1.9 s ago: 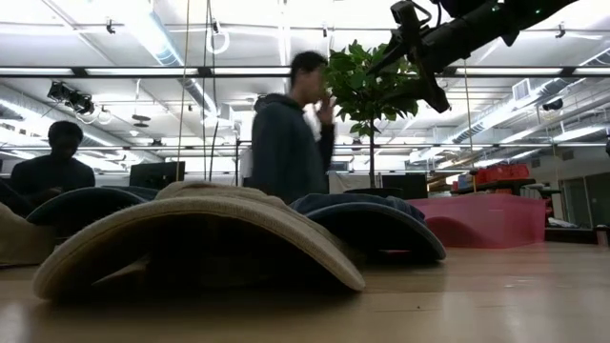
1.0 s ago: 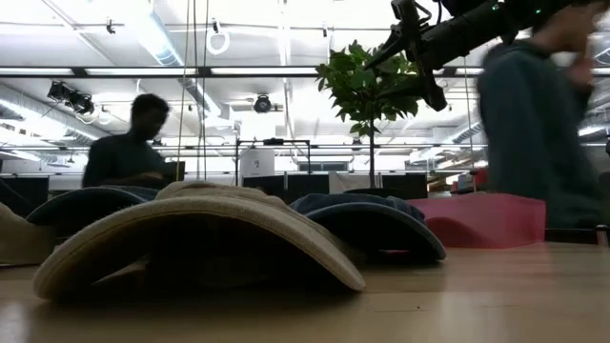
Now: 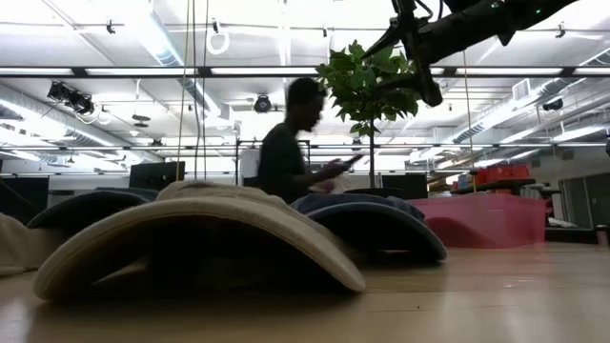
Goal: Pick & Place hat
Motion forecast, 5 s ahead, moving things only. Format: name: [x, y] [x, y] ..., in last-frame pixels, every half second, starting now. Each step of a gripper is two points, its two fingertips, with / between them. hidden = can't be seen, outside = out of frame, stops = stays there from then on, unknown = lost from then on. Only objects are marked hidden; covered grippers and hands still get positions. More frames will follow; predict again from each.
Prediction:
beige visor hat: [19, 245] hidden [76, 33] [181, 17] [265, 4] hidden [328, 2] [343, 5] [344, 7] [340, 9] [339, 11]
blue denim visor hat: [100, 221] [91, 231] stops
robot's right gripper: [360, 57]/[371, 86] [357, 38]/[364, 70] [357, 15]/[360, 50] outside outside outside outside outside outside outside outside

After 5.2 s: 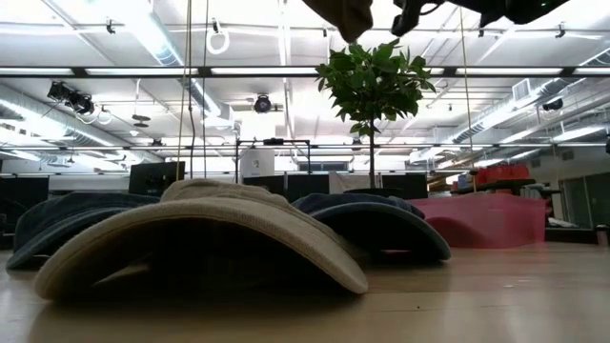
beige visor hat: [341, 11] [394, 47] [447, 82] [488, 135] [491, 161] [481, 175] [480, 183] [483, 189] stops
robot's right gripper: outside outside [434, 56]/[434, 56] [462, 124]/[462, 124] [466, 146]/[466, 146] [457, 158]/[457, 158] [457, 172]/[457, 172] [459, 172]/[461, 174] [461, 166]/[467, 172] [457, 144]/[470, 154] [455, 143]/[456, 143]

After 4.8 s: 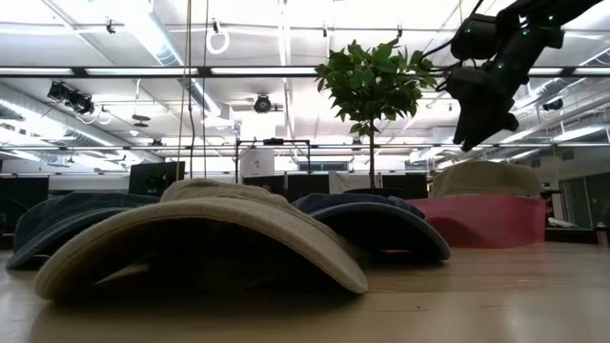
robot's left gripper: outside outside outside outside outside outside outside outside outside [215, 12]/outside [269, 156]/[200, 177]
robot's right gripper: [456, 142]/[463, 149] [468, 161]/[468, 161] [474, 187]/[474, 187] [468, 172]/[468, 172] [439, 120]/[439, 120] [417, 88]/[418, 89] [396, 28]/[396, 29] [401, 13]/[402, 14] [405, 3]/[405, 4] stops

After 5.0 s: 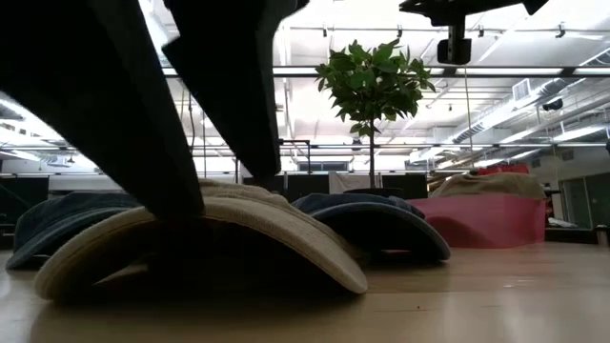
beige visor hat: [201, 237] [206, 237] [211, 236] [215, 235] [215, 235] [215, 235] [238, 233] [270, 205] [303, 139] [336, 52] [337, 9]
blue denim visor hat: [91, 231] [94, 230] [96, 229] [97, 229] [97, 229] [97, 229] [105, 228] [111, 228] stops
blue denim visor hat: [367, 228] [364, 228] [361, 228] [358, 229] [358, 229] [358, 229] [365, 227] [367, 228] [383, 230] [409, 232] [419, 232]
robot's left gripper: [269, 156]/[200, 177] [281, 199]/[232, 240] [213, 222]/[212, 223] outside outside [158, 143]/[61, 176] [191, 220]/[147, 273] [230, 190]/[228, 194] outside outside outside
robot's right gripper: [402, 5]/[402, 6] [405, 1]/[405, 2] [404, 1]/[404, 3] outside outside outside outside outside outside outside outside

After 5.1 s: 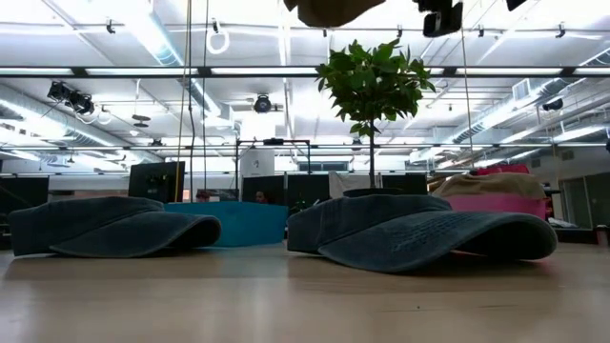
beige visor hat: [334, 6] [315, 3] [301, 3] [299, 5] [302, 4] [333, 5] [404, 19] [437, 60] [458, 106] [479, 152] [477, 171]
robot's right gripper: outside outside outside outside outside outside outside [434, 50]/[434, 51] [452, 101]/[453, 101] [460, 139]/[460, 139] [456, 165]/[457, 165]

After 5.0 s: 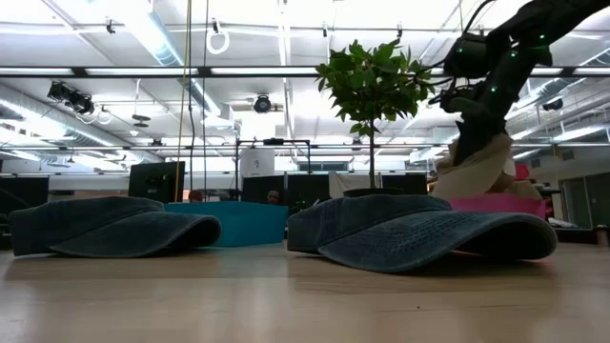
beige visor hat: [477, 171] [484, 175] [486, 172] [488, 169] [488, 169] [494, 183] [494, 187] [493, 190] [493, 190] [488, 190] [484, 190]
robot's right gripper: [456, 165]/[457, 165] [464, 166]/[469, 169] [449, 135]/[463, 141] [472, 138]/[489, 140] [463, 110]/[465, 111] [486, 189]/[486, 189] [473, 187]/[473, 187] [465, 199]/[465, 199] [452, 154]/[452, 154] [508, 147]/[508, 147] [543, 186]/[543, 186]

